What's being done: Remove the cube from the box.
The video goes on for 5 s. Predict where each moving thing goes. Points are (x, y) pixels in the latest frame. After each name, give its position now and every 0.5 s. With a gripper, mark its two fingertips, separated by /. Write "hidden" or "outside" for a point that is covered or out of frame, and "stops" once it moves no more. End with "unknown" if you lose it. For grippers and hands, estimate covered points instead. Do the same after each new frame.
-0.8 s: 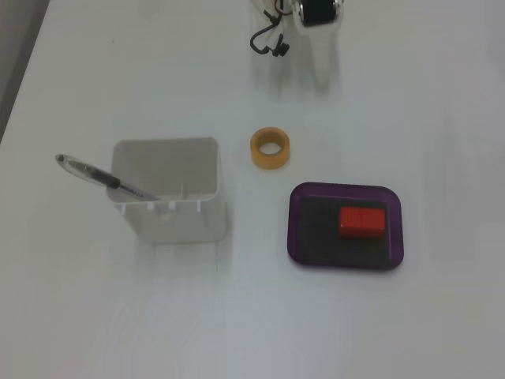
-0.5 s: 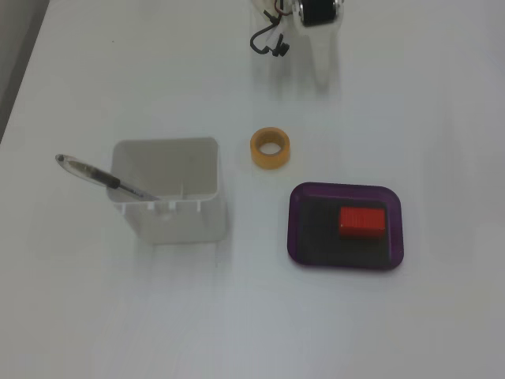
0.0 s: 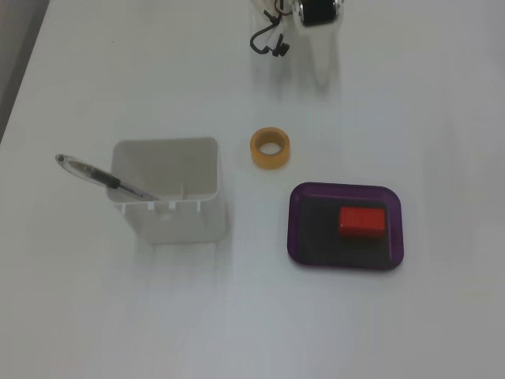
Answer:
red block: (362, 222) (362, 222) (362, 222) (362, 222) (362, 222) (362, 222) (362, 222) (364, 219) (373, 156) (359, 128) (362, 137)
gripper: (320, 77)/(320, 78) (320, 77)/(320, 78) (300, 68)/(300, 68) (338, 69)/(338, 69) (366, 143)/(371, 158) (368, 192)/(372, 211) (365, 212)/(369, 232) (367, 214)/(368, 219) (381, 169)/(383, 174) (368, 136)/(369, 142) (368, 141)/(369, 147)

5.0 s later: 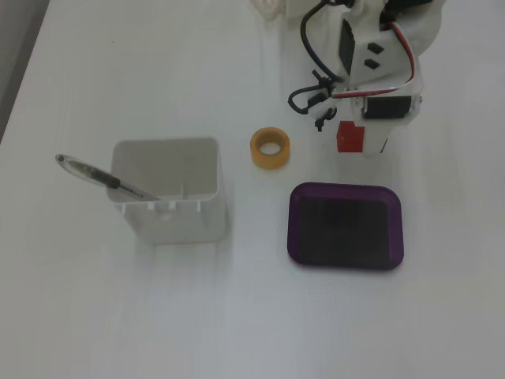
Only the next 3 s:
red block: (362, 137) (359, 141) (356, 146) (353, 151) (353, 155) stops
gripper: (368, 141)/(369, 147) (374, 138)/(375, 143) (364, 149)/(365, 153) (361, 148)/(363, 157) (348, 131)/(350, 145) (343, 56)/(345, 60) (326, 78)/(328, 81)

